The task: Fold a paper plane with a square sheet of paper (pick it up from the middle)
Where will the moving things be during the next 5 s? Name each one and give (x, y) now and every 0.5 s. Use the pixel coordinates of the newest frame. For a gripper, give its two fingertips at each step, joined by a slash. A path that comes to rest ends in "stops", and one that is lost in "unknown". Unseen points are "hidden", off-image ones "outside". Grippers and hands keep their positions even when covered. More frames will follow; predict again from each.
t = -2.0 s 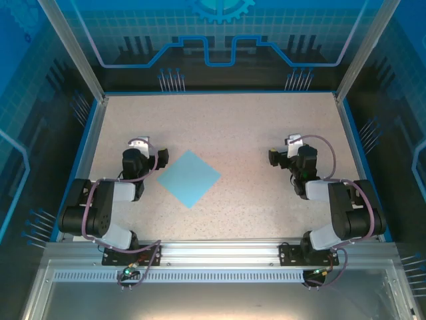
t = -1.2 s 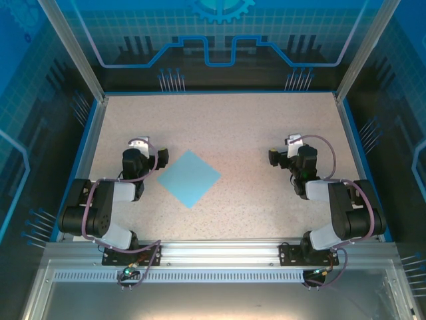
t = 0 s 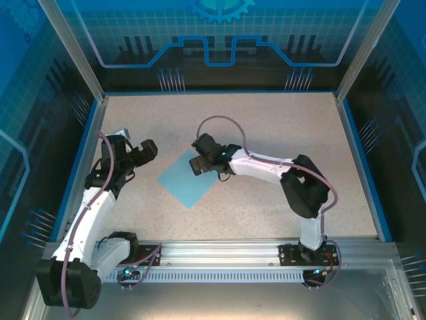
light blue paper sheet: (189, 179) (208, 176) (226, 173) (235, 172) (237, 172) (237, 172) (236, 173) (235, 172) (232, 171) (229, 170) (228, 172)
robot's left gripper: (130, 155)/(151, 145) (131, 159)/(152, 149) (132, 161)/(153, 151) (132, 162)/(153, 151) (135, 162)/(155, 152) (136, 162)/(156, 152) (136, 163)/(157, 152) (136, 163)/(157, 153) (138, 164)/(158, 153) (144, 163)/(163, 152) (181, 168)/(194, 159)
robot's right gripper: (198, 164)/(219, 155) (191, 172)/(210, 161) (217, 169)/(237, 160) (238, 169)/(259, 162) (229, 181)/(244, 167) (231, 176)/(246, 165) (230, 177)/(247, 165) (229, 178)/(245, 166) (229, 177)/(243, 168) (230, 173)/(235, 171) (218, 165)/(222, 165)

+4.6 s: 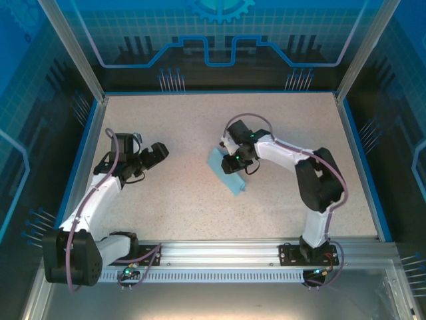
light blue paper sheet: (228, 170) (228, 173) (227, 176) (227, 178) stops
robot's left gripper: (147, 164)/(165, 152) (189, 169)/(200, 162) (215, 169)/(219, 167) (219, 171)/(220, 171) (220, 174)/(220, 174) (222, 173)/(223, 173) (223, 173)/(223, 172) (221, 172)/(222, 172) (220, 173)/(220, 172) (219, 164)/(222, 163) (217, 168)/(223, 165)
robot's right gripper: (226, 171)/(230, 169) (219, 167)/(223, 168) (225, 173)/(229, 174) (227, 176)/(232, 177) (229, 176)/(239, 178) (227, 178)/(238, 176) stops

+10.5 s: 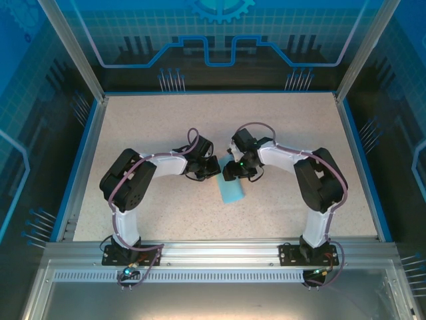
robot's right gripper: (227, 179)/(238, 177) (224, 177)/(230, 176) (230, 184)/(235, 184) (234, 190)/(238, 190) (240, 191)/(241, 191) (239, 185)/(240, 185) (234, 170)/(236, 170) (233, 161)/(234, 162) stops

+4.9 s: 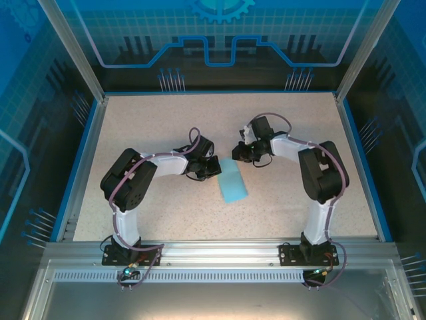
robot's left gripper: (218, 173)/(219, 173) (217, 174)/(218, 173) (217, 174)/(218, 174) (217, 174)/(218, 174) (217, 174)/(218, 173) (232, 163)/(235, 162) (237, 168)/(240, 167) (234, 168)/(236, 167) (230, 164)/(232, 163) (230, 162)/(232, 161) (230, 157)/(232, 156)
robot's right gripper: (232, 158)/(234, 159) (237, 179)/(239, 180) (238, 178)/(239, 179) (241, 190)/(243, 190) (241, 194)/(243, 194) stops

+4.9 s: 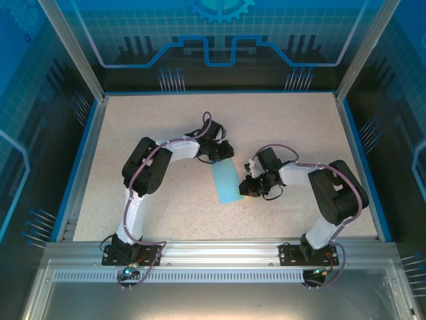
robot's left gripper: (230, 157)/(232, 156) (230, 156)/(234, 154) (236, 150)/(241, 149) (236, 158)/(239, 158) (233, 160)/(234, 160) (233, 160)/(233, 160) (233, 160)/(234, 160) (234, 161)/(236, 160) (232, 163)/(233, 163) stops
robot's right gripper: (240, 194)/(241, 194) (240, 194)/(241, 194) (240, 194)/(241, 195) (240, 194)/(241, 194) (239, 194)/(241, 194) (233, 175)/(235, 176) (232, 173)/(233, 174) (232, 173)/(233, 174) (231, 174)/(232, 175) (234, 183)/(235, 183) (237, 192)/(239, 193)

